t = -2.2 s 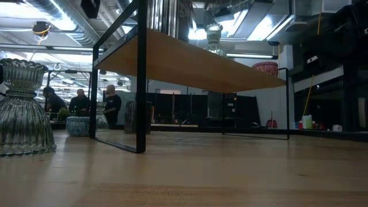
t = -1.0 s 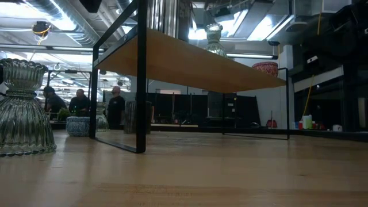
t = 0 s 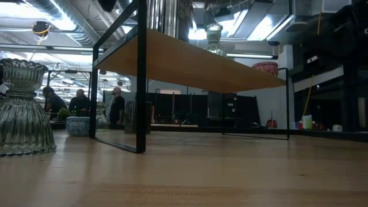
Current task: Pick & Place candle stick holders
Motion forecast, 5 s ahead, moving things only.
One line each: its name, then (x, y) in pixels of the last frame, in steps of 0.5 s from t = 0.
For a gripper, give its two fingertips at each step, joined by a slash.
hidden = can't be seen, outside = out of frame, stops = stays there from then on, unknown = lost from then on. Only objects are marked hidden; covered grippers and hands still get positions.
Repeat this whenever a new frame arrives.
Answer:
robot's left gripper: outside (143, 13)/(143, 13) (155, 31)/(155, 31) (157, 40)/(157, 39) (153, 45)/(155, 43) (151, 48)/(153, 43) (147, 52)/(149, 46) (147, 62)/(149, 56) (145, 68)/(146, 63) (145, 68)/(149, 62) (145, 70)/(151, 62)

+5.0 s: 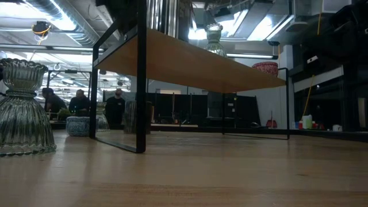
robot's left gripper: (145, 70)/(151, 62) (139, 91)/(146, 89) (136, 99)/(140, 98) (136, 99)/(141, 98) (134, 97)/(138, 95) (137, 99)/(139, 97) (138, 103)/(140, 102) (137, 106)/(140, 105) (136, 113)/(138, 113) stops

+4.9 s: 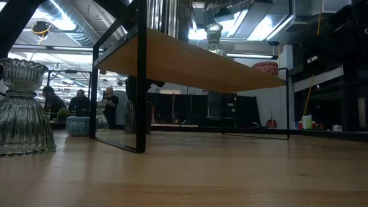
smoky ribbed glass candle holder: (137, 117) (132, 100) (122, 85) (124, 58) (130, 40) (136, 31) (139, 24) (139, 22) (138, 22) (140, 24) (141, 25)
robot's left gripper: (136, 113)/(137, 113) (129, 98)/(128, 96) (120, 84)/(120, 80) (126, 61)/(124, 52) (133, 48)/(122, 35) (138, 41)/(115, 29) (138, 35)/(116, 20) (138, 38)/(118, 21) (136, 36)/(115, 19) (136, 38)/(116, 21) (139, 40)/(118, 24)

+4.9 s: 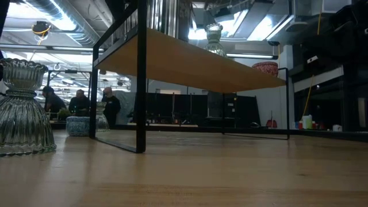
robot's left gripper: (139, 40)/(119, 24) (140, 41)/(119, 22) (140, 37)/(119, 17) (149, 18)/outside (170, 3)/outside (171, 3)/outside (174, 5)/outside outside outside (150, 1)/(150, 1) (145, 2)/(145, 2)

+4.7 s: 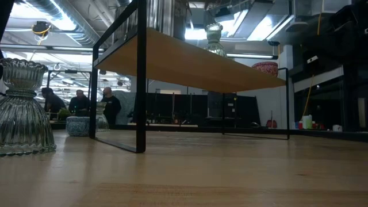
robot's left gripper: (147, 2)/(147, 2) (143, 3)/(143, 3) outside outside (122, 17)/(122, 17) (109, 45)/(109, 45) (101, 65)/(101, 65) (91, 70)/(91, 70) (94, 71)/(94, 71) (94, 71)/(94, 71) (98, 73)/(99, 73)

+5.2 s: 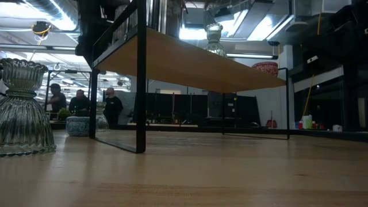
robot's left gripper: (98, 74)/(98, 74) (101, 77)/(102, 77) (101, 78)/(101, 77) (100, 77)/(101, 76) (85, 89)/(86, 86) (81, 96)/(74, 90) (88, 96)/(72, 90) (91, 98)/(82, 90) (84, 98)/(92, 91) (76, 98)/(99, 95) (69, 96)/(100, 95)

